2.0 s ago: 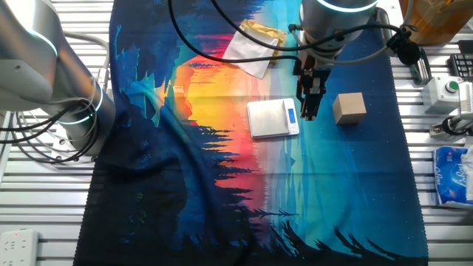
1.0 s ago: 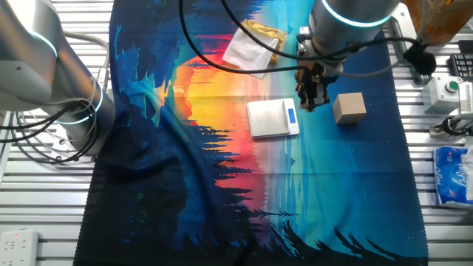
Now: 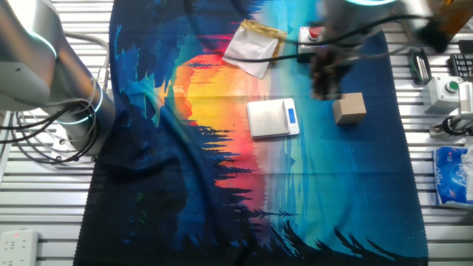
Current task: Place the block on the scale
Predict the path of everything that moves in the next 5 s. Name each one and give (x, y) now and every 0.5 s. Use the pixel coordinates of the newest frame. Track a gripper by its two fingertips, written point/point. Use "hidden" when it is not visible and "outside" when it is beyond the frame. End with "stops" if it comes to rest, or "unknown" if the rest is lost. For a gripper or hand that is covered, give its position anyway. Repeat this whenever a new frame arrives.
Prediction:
gripper: (321, 95)/(321, 95) (361, 82)/(361, 82) (379, 84)/(379, 84) (380, 89)/(380, 89) (380, 89)/(380, 89) (372, 89)/(374, 96) (366, 82)/(373, 109) (362, 82)/(369, 116) (359, 82)/(366, 116) stops

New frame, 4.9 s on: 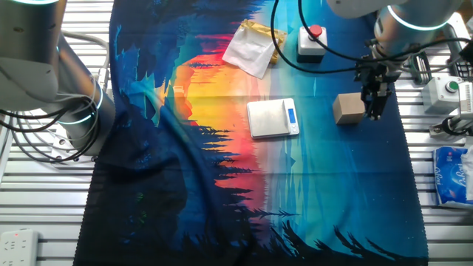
wooden block: (350, 109) (350, 109) (350, 109) (350, 109) (350, 109) (349, 109) (349, 109) (349, 110) (345, 108) (334, 101) (324, 95)
gripper: (357, 82)/(366, 116) (359, 82)/(367, 117) (357, 85)/(365, 117) (351, 94)/(361, 127) (353, 93)/(359, 128) (351, 92)/(356, 125) (352, 97)/(356, 126) (352, 99)/(355, 124) (351, 99)/(354, 117) (348, 90)/(350, 109) (328, 86)/(328, 105)

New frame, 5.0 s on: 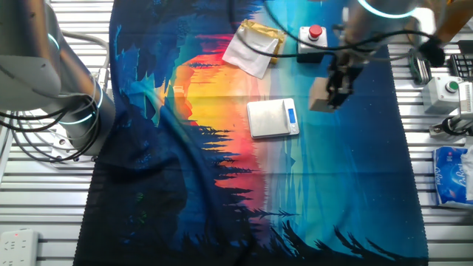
wooden block: (324, 95) (319, 100) (317, 101) (318, 101) (319, 102) (319, 102) (309, 101) (295, 101) (284, 106) (278, 111) (276, 111)
gripper: (328, 86)/(328, 105) (325, 92)/(325, 112) (325, 92)/(325, 113) (324, 92)/(324, 112) (324, 92)/(324, 113) (325, 92)/(326, 113) (314, 89)/(313, 110) (300, 91)/(298, 111) (290, 96)/(288, 116) (281, 102)/(279, 122) (283, 101)/(281, 121)

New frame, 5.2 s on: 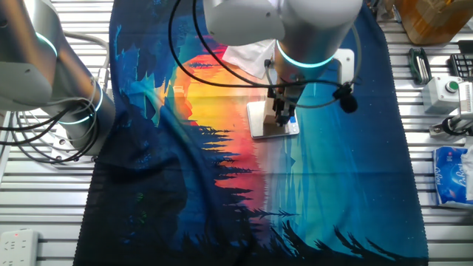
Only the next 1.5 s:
gripper: (282, 101)/(281, 120) (282, 100)/(281, 122) (281, 91)/(282, 125) (278, 85)/(280, 121)

